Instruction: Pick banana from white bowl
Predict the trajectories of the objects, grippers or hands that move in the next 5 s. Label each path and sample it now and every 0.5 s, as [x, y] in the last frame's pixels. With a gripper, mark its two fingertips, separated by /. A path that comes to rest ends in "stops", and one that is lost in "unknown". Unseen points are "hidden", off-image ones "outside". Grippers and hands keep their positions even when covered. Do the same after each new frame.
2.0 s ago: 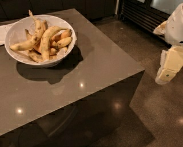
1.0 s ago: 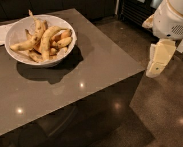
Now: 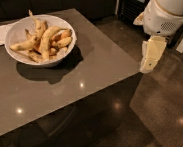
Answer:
robot gripper: [143, 71]/[134, 24] [133, 65]/[122, 19] [127, 61]/[115, 16] [122, 57]/[108, 13] [116, 52]/[101, 9] [111, 48]/[94, 6] [108, 48]/[91, 6] [100, 42]/[80, 3] [94, 38]/[72, 1] [88, 36]/[66, 1] [83, 33]/[60, 0]

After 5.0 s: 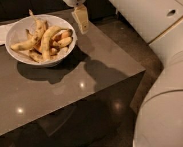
robot gripper: [83, 33]/[60, 0] [79, 32]/[56, 2] [76, 31]/[53, 5] [71, 30]/[50, 8] [67, 30]/[49, 11] [64, 31]/[46, 13] [61, 32]/[44, 16] [60, 34]/[44, 18] [59, 35]/[44, 19] [59, 36]/[45, 21] [61, 38]/[46, 23]

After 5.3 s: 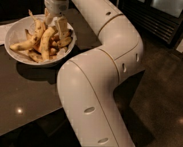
spotted yellow banana: [48, 40] [48, 40] [48, 40] [48, 40] [47, 40] [48, 38] [48, 37] [47, 33] [47, 30] [45, 27] [45, 23]
robot gripper: [62, 39]/[47, 24] [62, 41]/[48, 26] [61, 40]/[49, 28] [57, 36]/[53, 30] [57, 36]/[53, 31] [57, 33]/[53, 27] [57, 32]/[53, 26] [56, 27]/[52, 21] [55, 22]/[51, 16] [53, 20]/[50, 13] [53, 15]/[50, 8]

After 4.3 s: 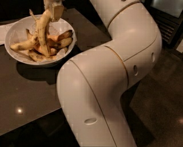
spotted yellow banana: [45, 28] [45, 24] [45, 21] [46, 19] [44, 18] [45, 17] [47, 16] [50, 17] [54, 20] [60, 18] [63, 17]
robot gripper: [53, 21]/[50, 15] [53, 17]/[50, 10] [54, 14]/[50, 7] [55, 12]/[52, 5] [54, 10]/[51, 3] [56, 8]/[52, 1] [58, 7]/[55, 0] [62, 7]/[59, 1] [67, 11]/[64, 3] [75, 9]/[71, 1] [79, 8]/[75, 0]

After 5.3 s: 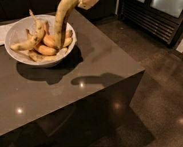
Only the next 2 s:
spotted yellow banana: [64, 16] [68, 14] [75, 15] [77, 18] [80, 21]
robot gripper: [81, 7]/[77, 0] [85, 6]/[81, 0] [92, 9]/[88, 0] [94, 14]/[90, 5] [95, 20]/[91, 10]

